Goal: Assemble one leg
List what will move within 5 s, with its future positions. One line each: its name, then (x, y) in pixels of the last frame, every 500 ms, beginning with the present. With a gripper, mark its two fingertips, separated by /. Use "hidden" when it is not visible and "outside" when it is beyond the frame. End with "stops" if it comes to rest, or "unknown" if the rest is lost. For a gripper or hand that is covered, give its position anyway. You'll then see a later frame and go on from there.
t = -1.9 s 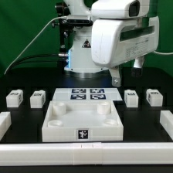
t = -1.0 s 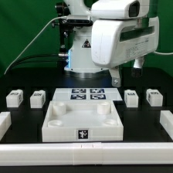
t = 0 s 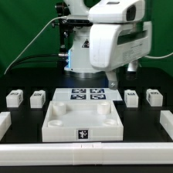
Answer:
white square tabletop: (83, 121) (83, 121) (83, 121) (83, 121) (83, 121) (83, 121) (83, 121) (82, 121) (81, 120) (84, 121) (96, 124)
gripper: (116, 88)/(129, 80) (99, 94)/(110, 86) (97, 96)/(108, 88) (98, 99)/(102, 90) (93, 99)/(97, 90) (91, 104)/(90, 95) (84, 111)/(83, 101) (85, 111)/(85, 102) (85, 107)/(85, 106) (85, 107)/(85, 106) (98, 109)/(98, 108)

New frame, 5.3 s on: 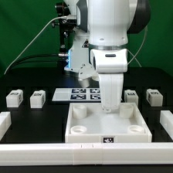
white square tabletop: (106, 125) (113, 127) (124, 129) (126, 130) (128, 131) stops
gripper: (106, 111)/(106, 109) (111, 112)/(110, 111) (122, 115)/(122, 114) (124, 117)/(123, 115) (124, 121)/(121, 110) (124, 110)/(123, 99) (130, 98)/(135, 90) (134, 98)/(139, 91) (134, 98)/(147, 92) (143, 96)/(157, 91) (140, 95)/(158, 90)

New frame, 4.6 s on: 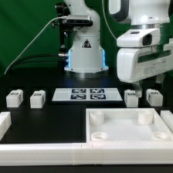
gripper: (143, 96)/(157, 91) (143, 93)/(163, 88) (144, 92)/(165, 87) (143, 89)/(165, 86) (145, 90)/(168, 88) (145, 92)/(168, 91) (142, 92)/(163, 92) (144, 95)/(167, 95) (144, 98)/(166, 98) (148, 98)/(170, 98) (144, 99)/(166, 99)

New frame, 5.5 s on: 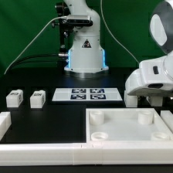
white table leg with tags: (155, 98) (155, 97) (155, 97) (157, 91) (156, 82) (154, 84) (153, 84) (152, 82) (152, 82) (152, 80) (151, 81)
gripper: (144, 100)/(165, 100) (149, 100)/(159, 100) (150, 100)/(159, 100) (151, 92)/(161, 93) (151, 84)/(161, 85) (152, 89)/(162, 88) (146, 82)/(157, 81) (149, 84)/(160, 83) (146, 80)/(157, 79) (147, 78)/(159, 77) (142, 79)/(153, 77)

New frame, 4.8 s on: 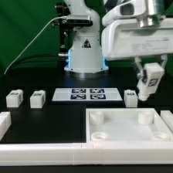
white table leg with tags: (151, 81) (150, 82) (149, 84) (151, 86) (154, 94) (152, 101) (156, 103) (162, 107) (165, 111) (164, 113) (163, 115)
gripper: (144, 79)/(156, 78) (144, 81)/(156, 79) (144, 82)/(157, 80) (147, 85)/(160, 83) (147, 93)/(161, 91) (144, 100)/(158, 99) (149, 99)/(164, 98) (156, 103)/(171, 102) (159, 106)/outside (157, 108)/(171, 106) (157, 110)/(171, 108)

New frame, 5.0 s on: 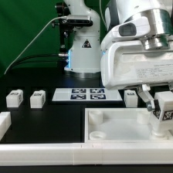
white table leg with tags: (163, 115) (163, 118) (163, 119) (164, 119) stops
gripper: (157, 110)/(171, 108) (157, 114)/(171, 112) (158, 114)/(171, 113) (159, 114)/(171, 112) (150, 115)/outside (147, 106)/outside (150, 97)/outside (152, 98)/outside (149, 102)/outside (148, 103)/outside (146, 113)/outside

